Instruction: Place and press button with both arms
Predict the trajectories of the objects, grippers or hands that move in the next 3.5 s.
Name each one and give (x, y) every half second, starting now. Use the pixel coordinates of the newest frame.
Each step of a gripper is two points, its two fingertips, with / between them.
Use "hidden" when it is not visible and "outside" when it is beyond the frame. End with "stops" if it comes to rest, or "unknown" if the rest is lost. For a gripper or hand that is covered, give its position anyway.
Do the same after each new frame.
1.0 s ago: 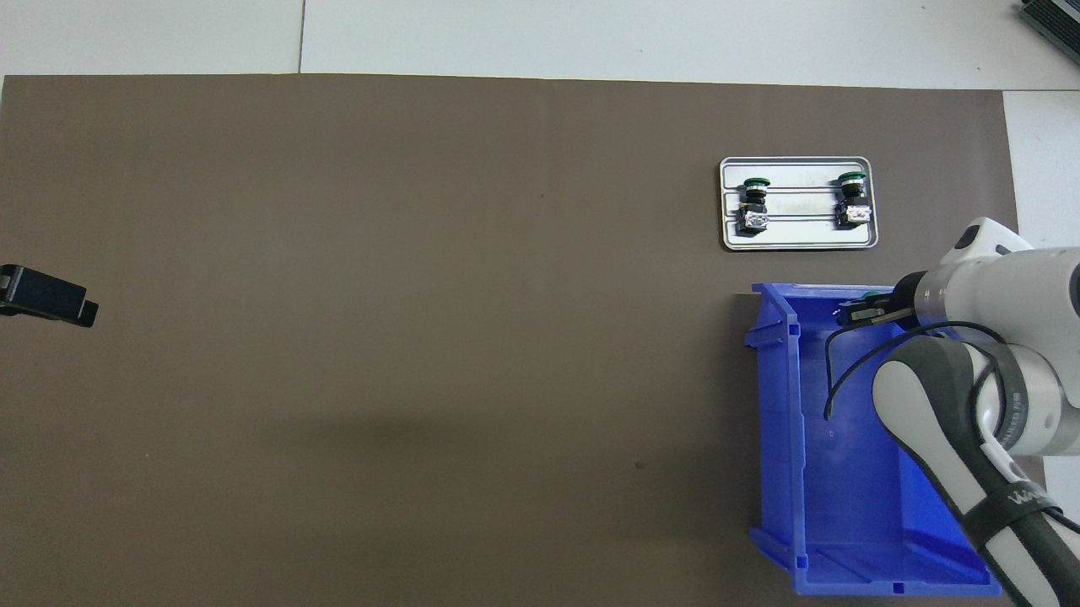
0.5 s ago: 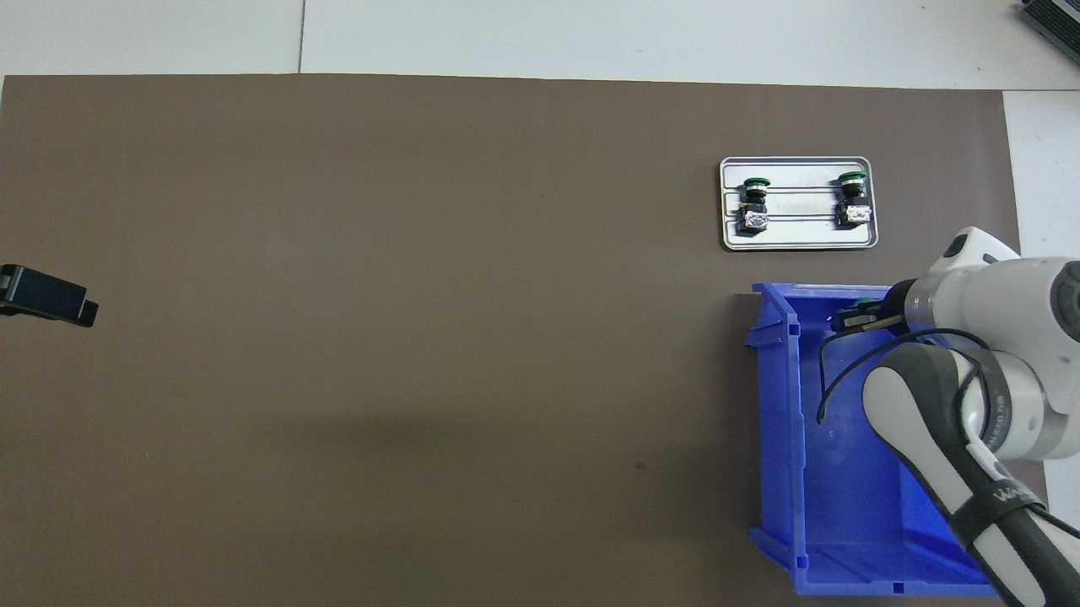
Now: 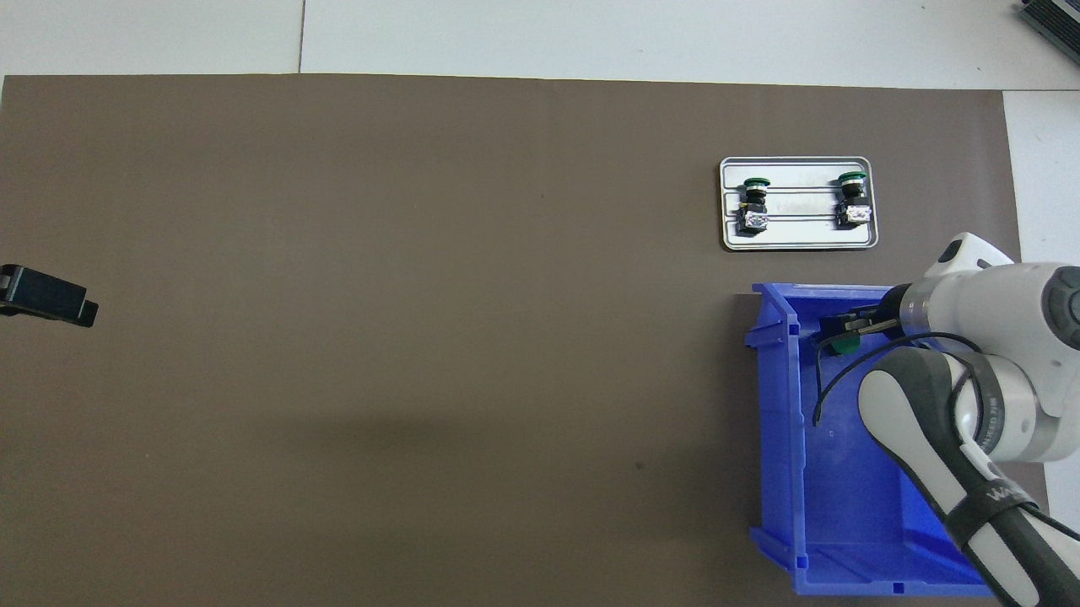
robot's right gripper: (878, 312)/(827, 323) (898, 292)/(834, 301) (962, 261)/(888, 260) outside/(988, 270) outside/(1000, 284) outside/(998, 291) outside/(986, 293) (1075, 304)/(976, 294)

